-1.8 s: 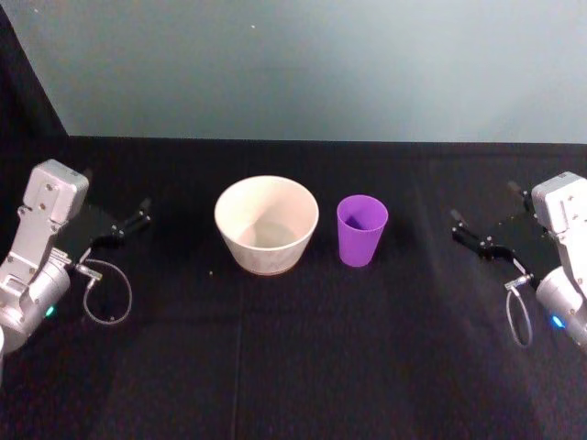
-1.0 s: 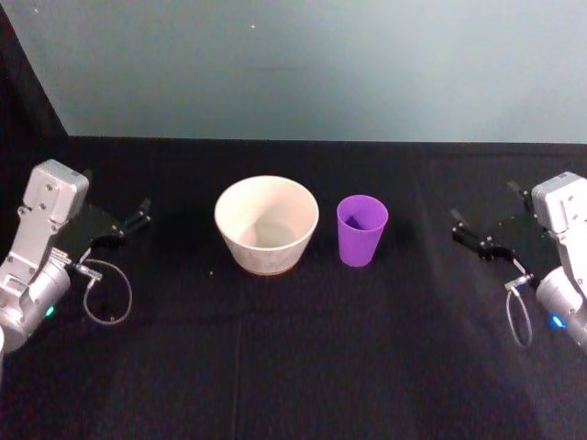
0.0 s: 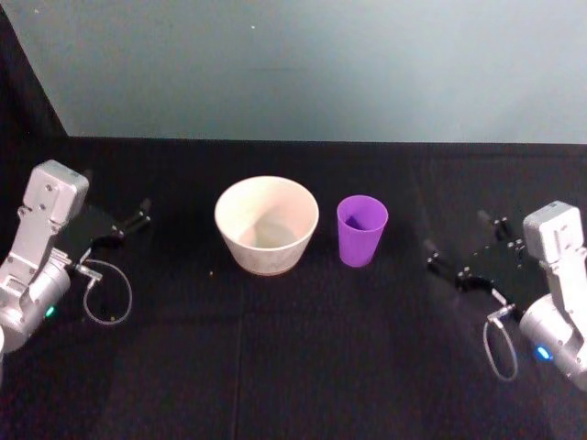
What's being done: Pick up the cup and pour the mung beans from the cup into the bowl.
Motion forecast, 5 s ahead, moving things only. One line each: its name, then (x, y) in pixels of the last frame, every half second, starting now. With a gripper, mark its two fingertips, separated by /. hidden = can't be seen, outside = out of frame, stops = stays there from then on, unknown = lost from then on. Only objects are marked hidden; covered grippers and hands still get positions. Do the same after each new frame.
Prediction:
purple cup: (361, 230) (361, 230) (361, 230) (362, 230) (366, 222) (372, 190) stops
robot's right gripper: (426, 245)/(477, 216) (366, 256)/(412, 225) (342, 237)/(386, 208) (332, 230)/(375, 202) (335, 222)/(368, 202) (343, 181)/(377, 159) stops

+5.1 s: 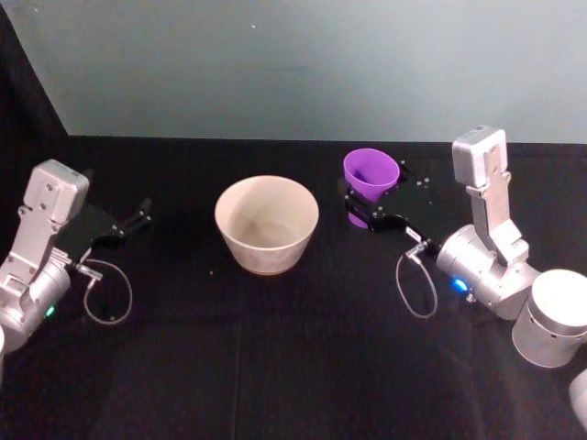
purple cup: (370, 187) (370, 187) (370, 187) (370, 187) (370, 187) (348, 181) (326, 175) (320, 173) (315, 170) (309, 168) (304, 168)
robot's right gripper: (343, 181)/(377, 160) (343, 181)/(377, 160) (343, 181)/(377, 160) (343, 181)/(377, 160) (343, 181)/(377, 160) (330, 182)/(363, 156) (304, 187)/(326, 148) (296, 191)/(307, 148) (292, 189)/(294, 147) (288, 189)/(282, 149) (285, 187)/(274, 148)

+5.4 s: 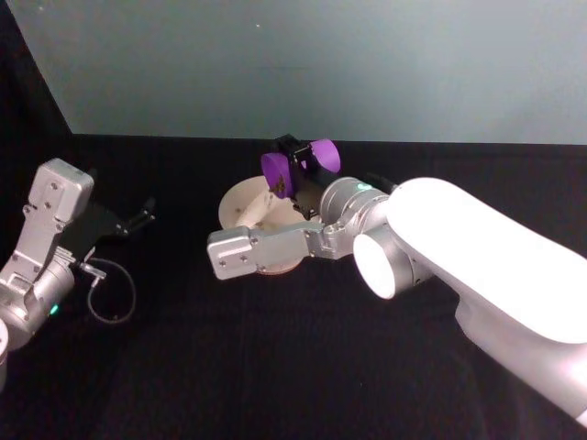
mung beans: (281, 186) (280, 187) (283, 193) (276, 206) (269, 217) (268, 221) (267, 225) (266, 228) (267, 230) stops
robot's right gripper: (282, 189)/(271, 150) (287, 190)/(275, 151) (294, 188)/(282, 149) (292, 189)/(278, 151) (291, 190)/(277, 152) (291, 190)/(276, 153) (292, 192)/(276, 154) (291, 192)/(274, 155) (291, 192)/(274, 156) (291, 193)/(271, 159) (291, 195)/(264, 165)

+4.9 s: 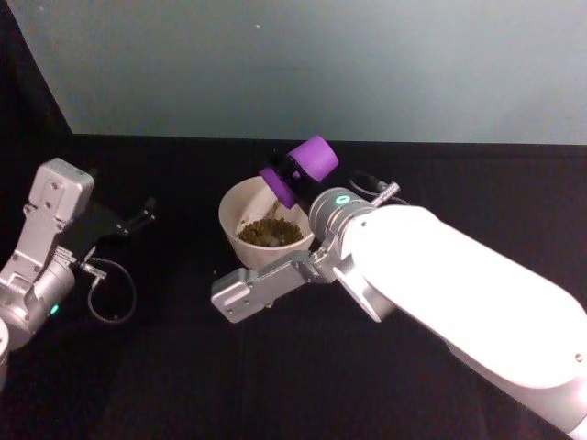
purple cup: (299, 171) (297, 171) (303, 165) (338, 145) (360, 151) (374, 161) (377, 165) (376, 173) (374, 187) (372, 201) (372, 209)
robot's right gripper: (290, 194)/(265, 164) (292, 193)/(263, 166) (291, 188)/(265, 157) (320, 154)/(329, 111) (336, 150)/(372, 117) (353, 161)/(394, 142) (351, 161)/(392, 141) (352, 153)/(391, 132) (360, 169)/(395, 152) (348, 196)/(380, 179) (347, 204)/(379, 186)

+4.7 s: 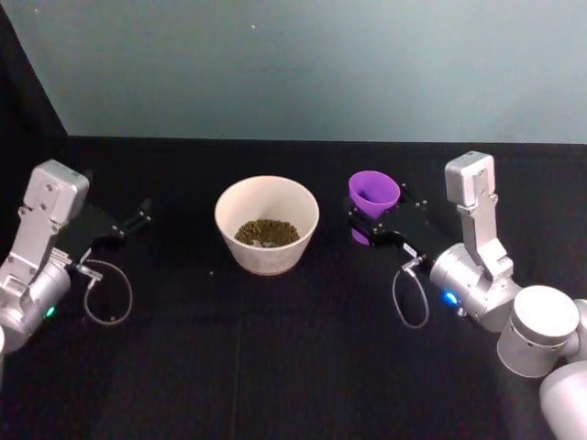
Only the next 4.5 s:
robot's right gripper: (348, 200)/(380, 182) (347, 204)/(379, 186) (343, 204)/(387, 181) (345, 177)/(394, 153) (400, 147)/(455, 124) (446, 174)/(501, 154) (433, 201)/(485, 181) stops

